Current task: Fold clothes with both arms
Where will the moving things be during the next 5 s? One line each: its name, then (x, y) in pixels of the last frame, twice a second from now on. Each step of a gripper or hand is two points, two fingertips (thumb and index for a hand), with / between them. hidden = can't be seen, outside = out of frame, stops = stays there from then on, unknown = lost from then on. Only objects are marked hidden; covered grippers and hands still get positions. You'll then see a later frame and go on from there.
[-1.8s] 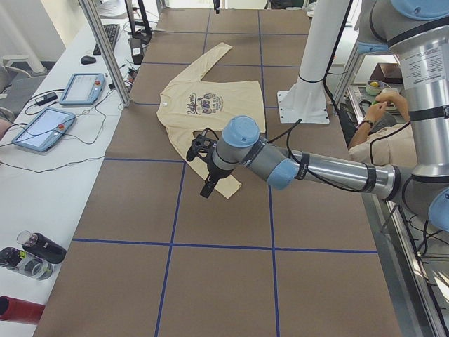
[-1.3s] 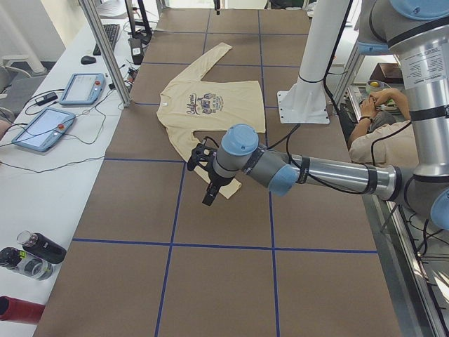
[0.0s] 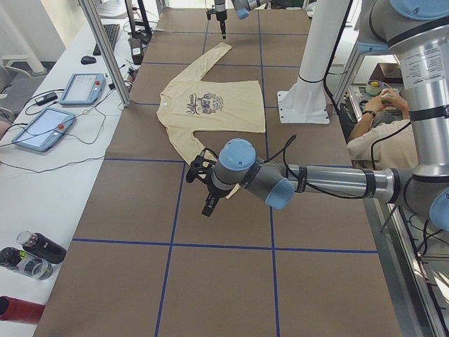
hand on the left: (385, 103)/(387, 96) (385, 105)/(385, 99) (385, 108)/(384, 101) (385, 108)/(385, 102) (387, 108)/(386, 102) (389, 107)/(388, 101) (385, 101)/(385, 97) (382, 95)/(383, 90) (384, 87)/(381, 83) stops
hand on the right: (382, 93)/(380, 99) (383, 96)/(381, 102) (383, 99)/(381, 104) (385, 100)/(383, 105) (387, 99)/(385, 105) (389, 98)/(387, 105) (385, 111)/(382, 115) (382, 119)/(378, 122) stops
robot's right gripper: (225, 40)/(224, 34) (223, 45)/(223, 40) (222, 45)/(223, 40) (222, 46)/(223, 41) (222, 46)/(222, 42) (221, 44)/(221, 44) (213, 46)/(213, 46) (201, 61)/(201, 61) (190, 74)/(190, 74) (188, 86)/(188, 85) (195, 96)/(195, 96)

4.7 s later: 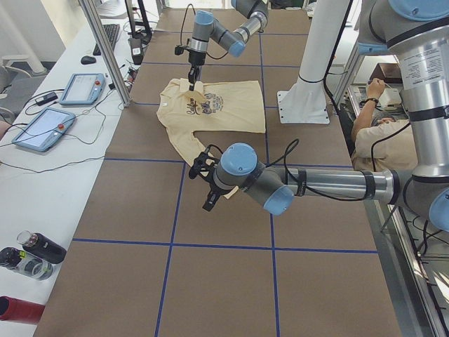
robot's left gripper: (207, 204)/(219, 183) (207, 204)/(219, 183) (208, 205)/(219, 184) (212, 201)/(219, 180) (215, 200)/(221, 181) (220, 204)/(225, 187) (226, 199)/(230, 185) (227, 198)/(230, 188) stops
robot's right gripper: (191, 91)/(191, 91) (196, 100)/(196, 100) (193, 108)/(194, 105) (190, 103)/(194, 98) (193, 85)/(197, 81) (194, 75)/(197, 70) (196, 71)/(200, 67) stops

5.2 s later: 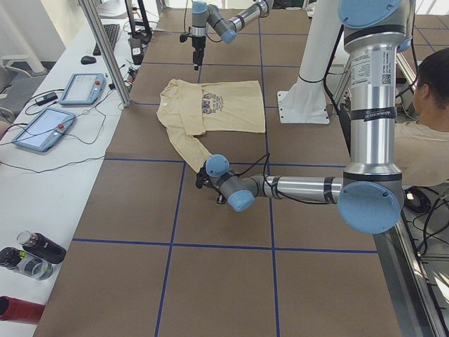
pale yellow long-sleeved shirt: (206, 119) (206, 119) (206, 119) (206, 118) (206, 115) (207, 110) (208, 108) stops
robot's left gripper: (225, 199)/(228, 190) (226, 199)/(228, 191) (228, 194)/(228, 194) (226, 179)/(226, 179) (209, 134)/(209, 134) (200, 91)/(200, 91) (199, 67)/(199, 67) (203, 63)/(203, 63) (209, 65)/(209, 65) (211, 68)/(211, 67) (211, 71)/(211, 61)
robot's right gripper: (197, 71)/(200, 67) (197, 71)/(201, 67) (197, 71)/(201, 67) (197, 71)/(200, 67) (197, 61)/(201, 57) (198, 48)/(202, 44) stops

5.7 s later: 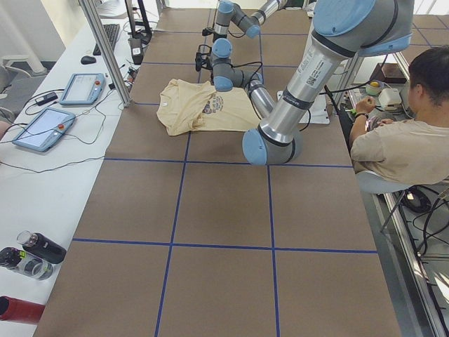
robot's left gripper: (212, 83)/(213, 71) (211, 89)/(212, 77) (211, 90)/(212, 77) (211, 90)/(212, 77) (211, 90)/(212, 77) (211, 90)/(212, 77) (211, 90)/(212, 77) (211, 90)/(212, 77) (212, 92)/(212, 79) (222, 102)/(221, 89) (251, 122)/(247, 108)
robot's right gripper: (213, 67)/(220, 63) (234, 80)/(241, 77) (244, 82)/(252, 78) (252, 83)/(258, 79) (253, 83)/(259, 80) (254, 84)/(259, 81) (255, 84)/(259, 81) (255, 83)/(258, 82) (257, 81)/(257, 81) (260, 78)/(260, 78) (264, 78)/(264, 78)

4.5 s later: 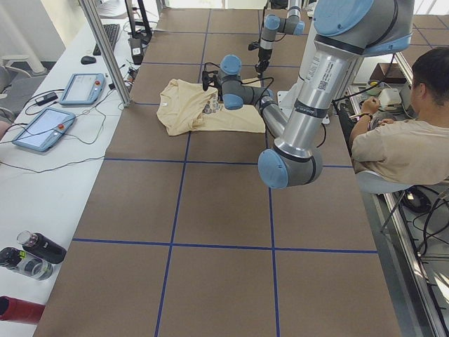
pale yellow long-sleeved shirt: (210, 106) (211, 106) (212, 106) (213, 105) (213, 105) (213, 105) (211, 105) (208, 104) (204, 103) (198, 104) (198, 105)
hand on the left: (379, 104)/(376, 98) (378, 106)/(376, 100) (378, 107)/(375, 102) (375, 108)/(372, 103) (365, 107)/(361, 102) (354, 105)/(350, 100) (356, 106)/(352, 101) (357, 106)/(353, 101) (361, 105)/(357, 100) (371, 100)/(367, 94) (377, 99)/(374, 94)
robot's left gripper: (220, 101)/(219, 88) (248, 121)/(245, 106) (264, 131)/(260, 120) (265, 133)/(262, 124) (265, 134)/(262, 126) (263, 130)/(263, 130) (272, 120)/(272, 120) (258, 107)/(258, 107) (220, 106)/(220, 106) (199, 112)/(199, 112) (185, 117)/(185, 117)
robot's right gripper: (259, 78)/(259, 78) (264, 77)/(264, 77) (265, 77)/(265, 77) (265, 77)/(265, 77) (265, 77)/(265, 77) (265, 77)/(265, 77) (267, 72)/(267, 72) (260, 66)/(260, 66) (223, 62)/(223, 62) (198, 59)/(198, 59) (184, 70)/(184, 70)

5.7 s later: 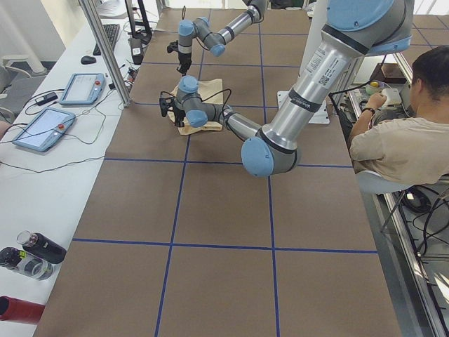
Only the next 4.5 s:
pale yellow long-sleeved shirt: (196, 106) (196, 106) (196, 106) (196, 106) (196, 106) (196, 106) (196, 106) (200, 104) (212, 99) (224, 94)
hand on the right: outside outside outside (383, 121)/(379, 125) (383, 121)/(379, 125) (383, 121)/(379, 125) (383, 121)/(379, 125) (383, 118)/(379, 122) (382, 109)/(377, 114) (382, 99)/(376, 105)
robot's left gripper: (177, 125)/(177, 125) (176, 126)/(176, 124) (177, 124)/(176, 119) (180, 118)/(180, 113) (181, 117)/(181, 112) (181, 117)/(181, 112) (181, 118)/(181, 112) (181, 118)/(180, 112) (182, 118)/(181, 113) (192, 107)/(191, 101)
robot's right gripper: (185, 78)/(185, 78) (182, 79)/(183, 78) (178, 79)/(183, 75) (192, 74)/(200, 70) (211, 72)/(220, 70) (215, 78)/(224, 78) (216, 81)/(224, 80) (219, 82)/(222, 81) (222, 78)/(222, 78) (254, 74)/(254, 74)

